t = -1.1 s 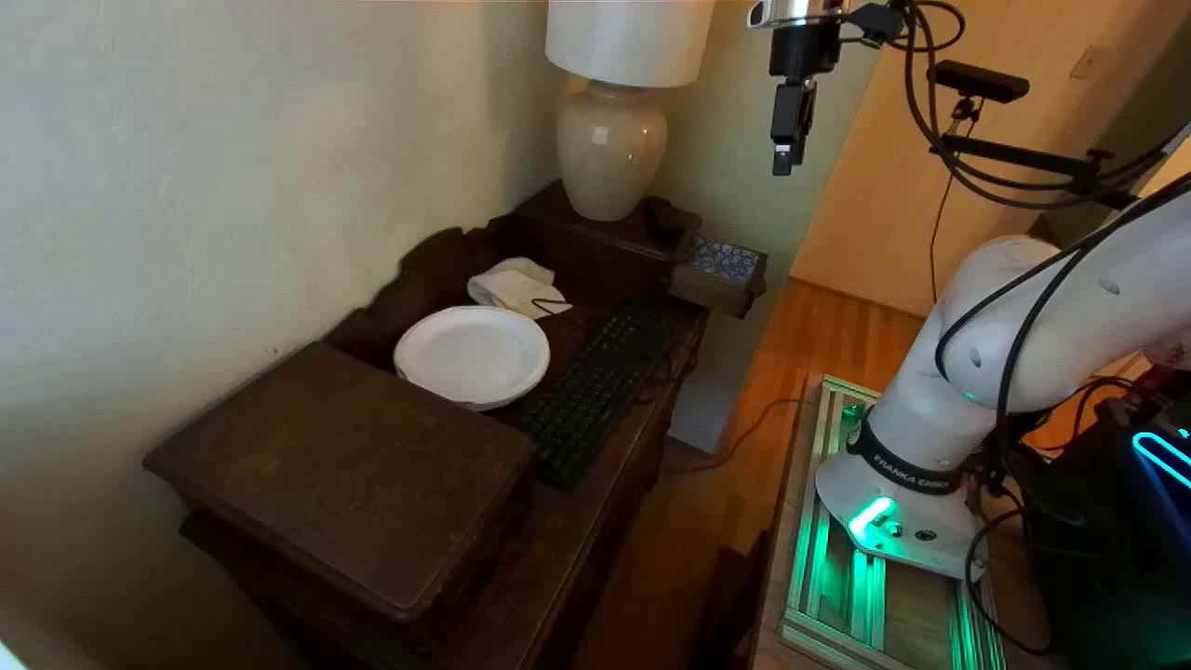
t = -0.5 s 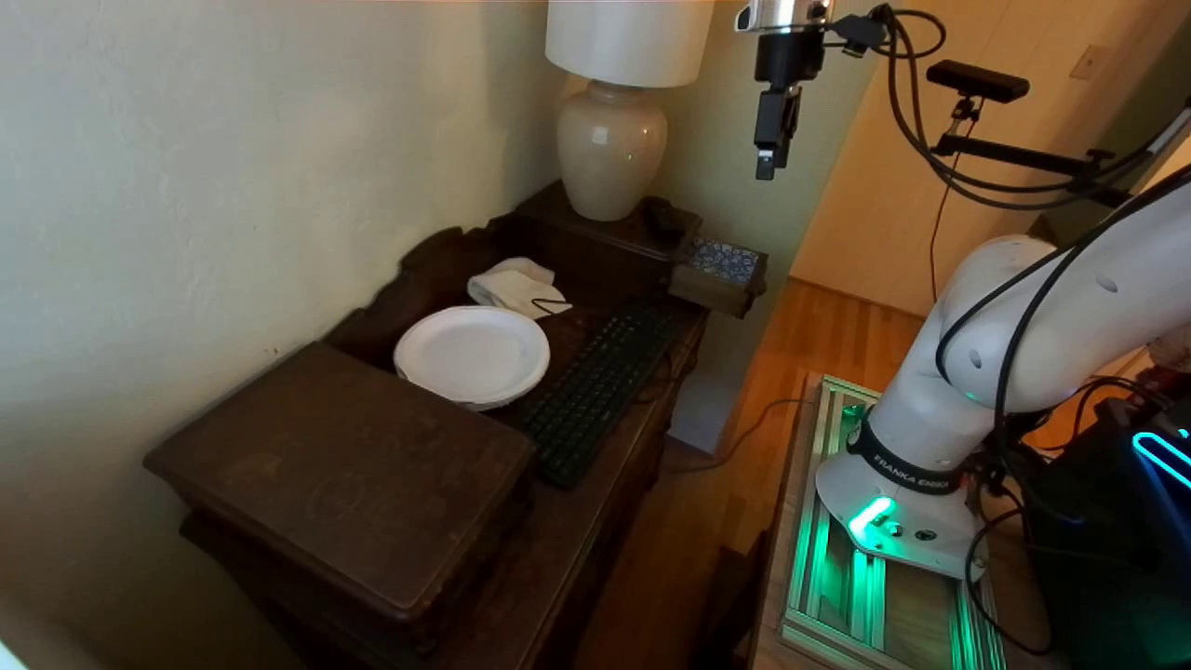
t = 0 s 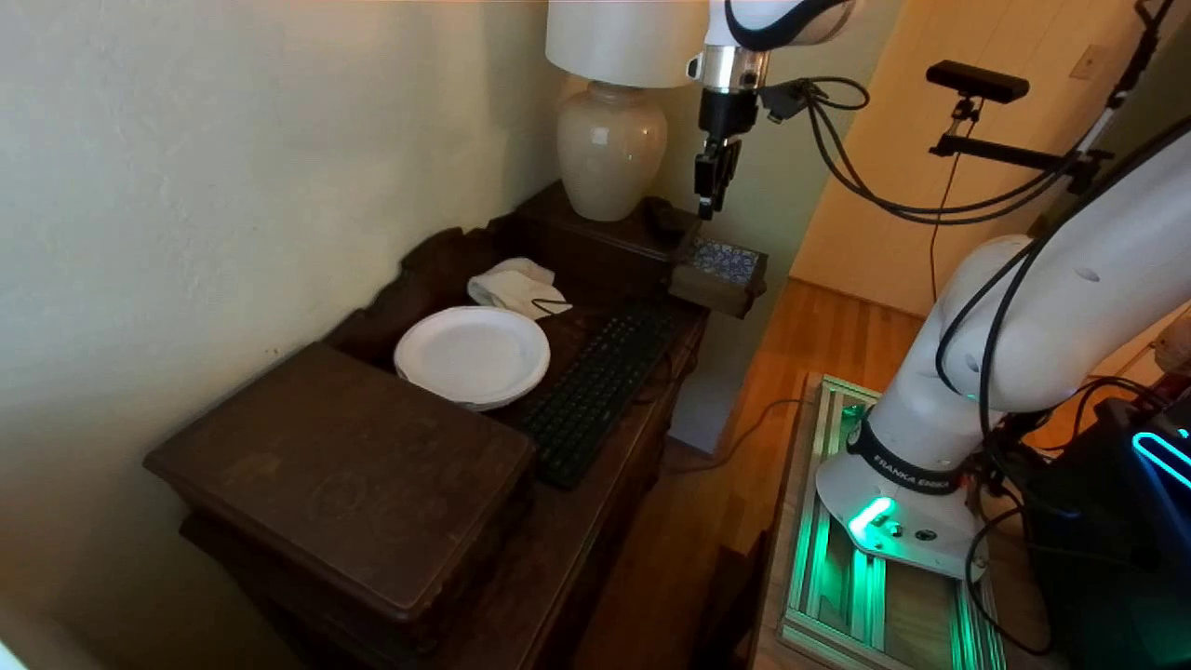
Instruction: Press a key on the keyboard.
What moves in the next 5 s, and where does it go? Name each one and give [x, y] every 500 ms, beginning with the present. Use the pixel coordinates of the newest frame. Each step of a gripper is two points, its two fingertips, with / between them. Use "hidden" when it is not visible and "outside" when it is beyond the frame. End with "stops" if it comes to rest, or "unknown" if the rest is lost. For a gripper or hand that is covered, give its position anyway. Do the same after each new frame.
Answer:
gripper: [716, 208]/[706, 217] [681, 256]/[681, 256] [667, 283]/[667, 283] [664, 285]/[664, 285] [656, 299]/[656, 300] [653, 307]/[653, 307] [644, 313]/[644, 313] [645, 316]/[644, 316] [646, 321]/[646, 321] [641, 312]/[640, 312] [648, 293]/[645, 295]

